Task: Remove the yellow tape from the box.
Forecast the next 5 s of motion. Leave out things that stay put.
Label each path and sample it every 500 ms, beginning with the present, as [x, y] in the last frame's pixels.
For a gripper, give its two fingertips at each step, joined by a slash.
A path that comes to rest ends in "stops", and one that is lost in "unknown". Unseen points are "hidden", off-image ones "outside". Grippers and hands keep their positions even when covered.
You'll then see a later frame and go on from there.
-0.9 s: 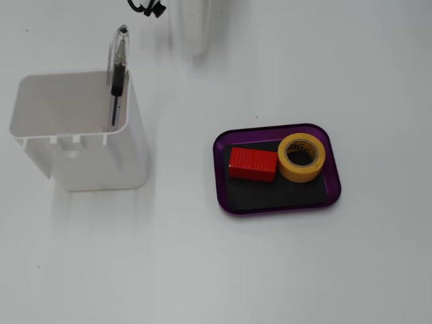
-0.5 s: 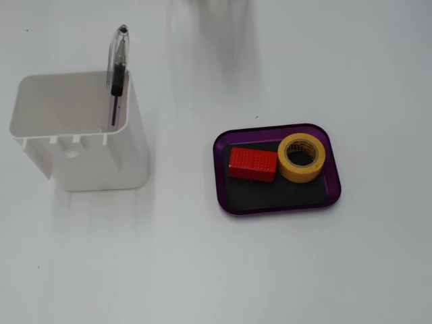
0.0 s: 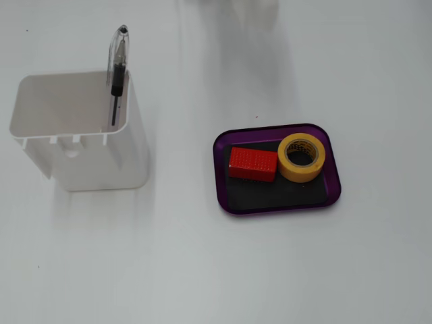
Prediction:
yellow tape roll: [301, 157] [301, 157] [301, 157] [301, 157] [301, 157] [301, 157] [302, 157] [306, 154] [306, 134] [297, 90] [288, 45]
white robot gripper: outside outside outside [299, 127]/[317, 147] [297, 129]/[314, 150] [295, 131]/[311, 151] [295, 133]/[308, 150] [295, 134]/[304, 145] [292, 117]/[299, 125] [284, 74]/[290, 81] [276, 30]/[281, 36]

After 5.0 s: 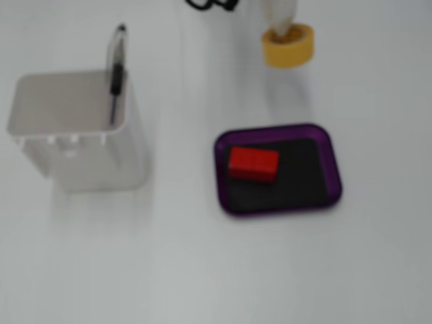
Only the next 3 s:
yellow tape roll: [288, 45] [270, 71] [269, 79] stops
white robot gripper: [276, 30]/[281, 36] [261, 56]/[265, 63] [260, 58]/[271, 69] outside [217, 57]/[219, 61] [217, 53]/[220, 56] [217, 52]/[220, 54]

